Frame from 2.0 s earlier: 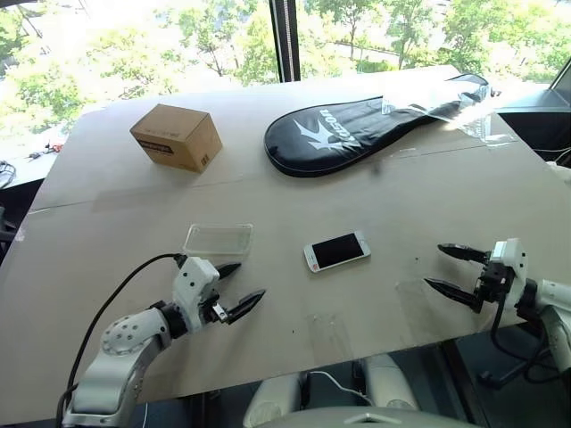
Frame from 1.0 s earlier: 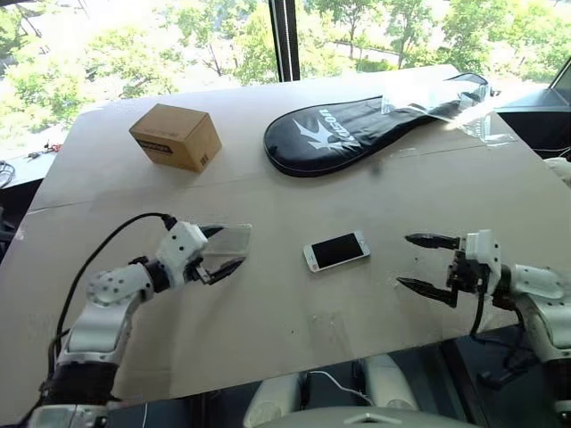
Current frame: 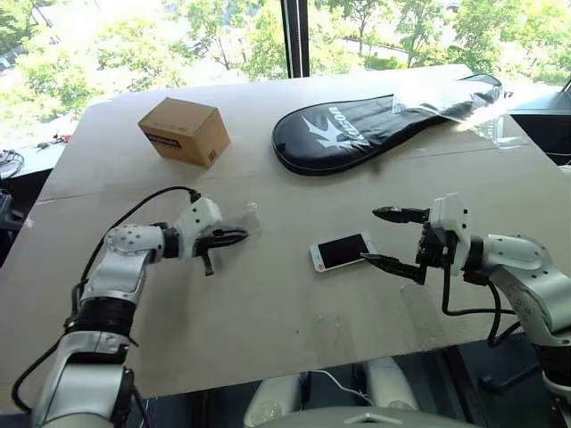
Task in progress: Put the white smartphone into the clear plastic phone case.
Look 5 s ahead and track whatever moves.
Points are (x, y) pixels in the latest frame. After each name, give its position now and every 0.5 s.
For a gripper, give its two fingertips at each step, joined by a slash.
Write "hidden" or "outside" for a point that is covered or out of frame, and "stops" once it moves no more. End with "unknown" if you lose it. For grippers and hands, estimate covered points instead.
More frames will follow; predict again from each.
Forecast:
white smartphone: (344, 251) (344, 251) (351, 252) (345, 252) (339, 251) (328, 251) (327, 251) (327, 271) (333, 210) (328, 210) (325, 213)
clear plastic phone case: (227, 221) (323, 215) (332, 215) (325, 215) (319, 216) (308, 217) (306, 217) (311, 217) (315, 218) (310, 217) (310, 217)
left gripper: (246, 231)/(248, 235) (340, 225)/(342, 228) (355, 219)/(361, 240) (320, 224)/(329, 255) (285, 229)/(296, 271) (280, 243)/(293, 286) (278, 241)/(292, 284) (285, 201)/(295, 224) (292, 197)/(294, 202) (318, 205)/(318, 209) (315, 213)/(316, 217)
right gripper: (372, 211)/(360, 254) (402, 219)/(388, 257) (424, 216)/(407, 251) (390, 222)/(385, 259) (356, 229)/(363, 267) (343, 228)/(353, 264) (341, 230)/(350, 259) (343, 247)/(352, 281) (352, 192)/(352, 223) (345, 192)/(348, 221) (338, 199)/(343, 225)

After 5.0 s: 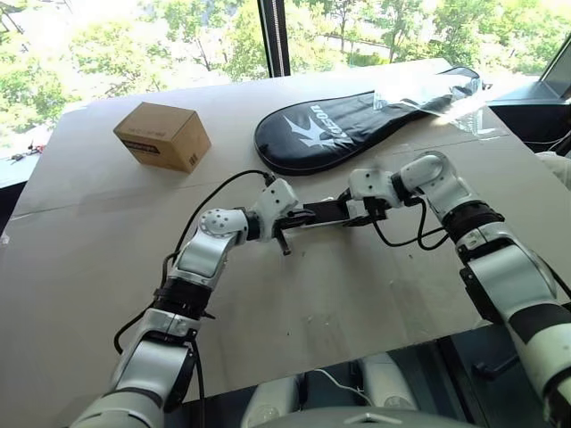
white smartphone: (325, 213) (325, 209) (327, 209) (330, 210) (333, 211) (332, 210) (336, 212) (343, 221) (358, 242) (368, 256) (368, 256)
clear plastic phone case: (310, 217) (311, 215) (312, 215) (312, 216) (310, 214) (308, 214) (309, 216) (314, 225) (327, 242) (336, 254) (336, 254)
left gripper: (315, 213)/(316, 217) (314, 216)/(315, 219) (317, 219)/(317, 223) (316, 228)/(316, 232) (315, 230)/(315, 234) (313, 228)/(313, 232) (312, 226)/(312, 229) (317, 235)/(318, 239) (329, 252)/(329, 262) (330, 255)/(331, 280) (312, 236)/(315, 275)
right gripper: (338, 199)/(343, 225) (336, 184)/(342, 218) (343, 185)/(344, 220) (346, 188)/(348, 223) (346, 185)/(346, 220) (348, 183)/(346, 217) (354, 183)/(351, 217) (365, 184)/(361, 219) (377, 201)/(377, 238) (377, 226)/(386, 266) (371, 228)/(386, 266)

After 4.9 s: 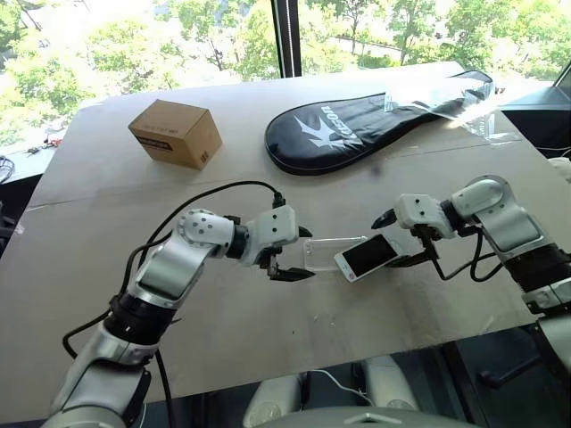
white smartphone: (368, 256) (368, 255) (363, 246) (358, 241) (365, 248) (366, 250) (367, 251) (368, 251) (370, 251) (371, 256) (369, 259)
clear plastic phone case: (336, 254) (336, 254) (338, 255) (339, 255) (338, 255) (337, 255) (338, 255) (340, 255) (341, 254) (365, 258) (370, 260)
left gripper: (312, 235)/(315, 274) (310, 238)/(316, 278) (311, 239)/(314, 259) (317, 235)/(318, 239) (337, 241)/(337, 245) (343, 253)/(343, 257) (333, 251)/(333, 254) (315, 244)/(316, 247) (298, 237)/(299, 240) (326, 249)/(327, 253) (327, 252)/(327, 257)
right gripper: (371, 227)/(385, 266) (370, 230)/(386, 267) (367, 225)/(380, 259) (364, 223)/(374, 256) (373, 233)/(380, 263) (373, 235)/(380, 265) (380, 235)/(385, 265) (391, 239)/(394, 257) (403, 243)/(403, 249) (403, 245)/(403, 249) (408, 248)/(408, 252)

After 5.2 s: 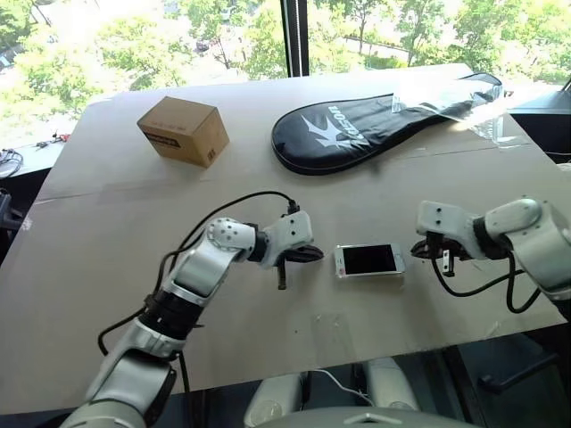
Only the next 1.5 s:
left gripper: (323, 252)/(323, 257) (327, 252)/(327, 256) (331, 256)/(331, 260) (335, 260)/(335, 264)
right gripper: (411, 250)/(411, 253) (404, 249)/(405, 253) (393, 255)/(394, 260) (383, 260)/(383, 265)

